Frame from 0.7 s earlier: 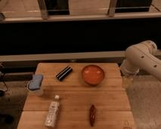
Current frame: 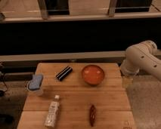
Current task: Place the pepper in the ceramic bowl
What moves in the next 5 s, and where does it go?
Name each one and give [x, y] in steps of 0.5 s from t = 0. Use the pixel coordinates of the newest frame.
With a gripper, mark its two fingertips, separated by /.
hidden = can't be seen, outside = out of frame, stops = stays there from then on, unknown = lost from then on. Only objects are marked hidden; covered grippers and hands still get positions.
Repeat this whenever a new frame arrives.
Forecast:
robot's right gripper: [124, 92]/[120, 74] [124, 92]/[119, 74] [124, 93]/[119, 75] [121, 96]/[115, 78] [117, 99]/[110, 80] [115, 100]/[107, 82] [112, 102]/[104, 84] [110, 103]/[101, 85] [108, 104]/[98, 87] [105, 105]/[96, 88] [103, 107]/[93, 90]

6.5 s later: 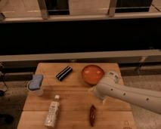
dark red pepper: [93, 115] [93, 115] [92, 114] [92, 113] [92, 112] [92, 111] [92, 108] [92, 103] [93, 98] [94, 93] [94, 90]
robot's right gripper: [102, 111]/[88, 97] [104, 118]/[88, 105] [103, 123]/[86, 112] [100, 124]/[85, 117] [94, 122]/[89, 120] [92, 120]/[91, 119] [92, 116]/[91, 115] [92, 111]/[91, 110] [92, 104]/[91, 104] [94, 99]/[93, 98] [94, 92]/[93, 92]

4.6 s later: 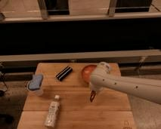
dark red pepper: [94, 92] [94, 90] [94, 87] [94, 85] [93, 82] [93, 80] [93, 77] [93, 77] [95, 75] [96, 74] [97, 76]
robot's right gripper: [94, 97]/[93, 96] [94, 91]/[93, 91] [95, 87]/[94, 87] [94, 86]/[93, 86] [94, 85]/[93, 85] [93, 85]/[93, 84] [93, 84]/[92, 84] [93, 84]/[92, 83] [98, 82]/[92, 78] [103, 83]/[90, 75] [104, 81]/[91, 73]

